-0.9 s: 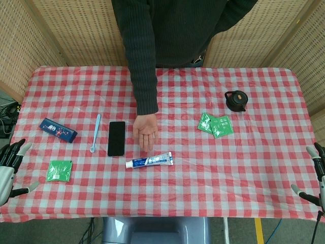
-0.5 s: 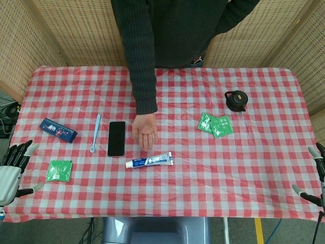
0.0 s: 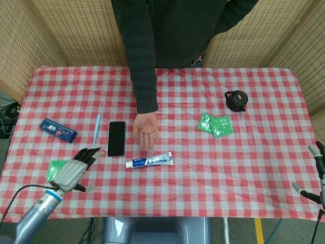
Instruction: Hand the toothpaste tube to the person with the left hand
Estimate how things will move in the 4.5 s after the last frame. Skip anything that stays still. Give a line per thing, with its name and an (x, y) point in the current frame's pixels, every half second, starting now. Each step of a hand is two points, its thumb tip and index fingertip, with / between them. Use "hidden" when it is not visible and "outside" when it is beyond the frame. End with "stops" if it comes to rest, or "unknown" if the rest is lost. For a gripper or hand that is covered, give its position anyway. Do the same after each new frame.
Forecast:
blue and white toothpaste tube: (150, 161) (150, 161) (150, 161) (150, 161) (143, 164) (138, 163) (137, 149) (141, 137) (144, 137) (140, 136)
left robot hand: (94, 188)/(104, 152) (132, 178)/(142, 146) (144, 171)/(147, 150) (148, 166)/(151, 154) (141, 169)/(145, 157) (133, 167)/(139, 155) (132, 154)/(137, 142) (137, 143)/(140, 131) (140, 147)/(150, 119) (138, 142)/(145, 104)
right robot hand: (293, 184)/(309, 146) (295, 182)/(311, 144) (298, 181)/(316, 144) (300, 181)/(318, 143) (299, 182)/(317, 143) (296, 182)/(313, 144) (296, 181)/(314, 144) stops

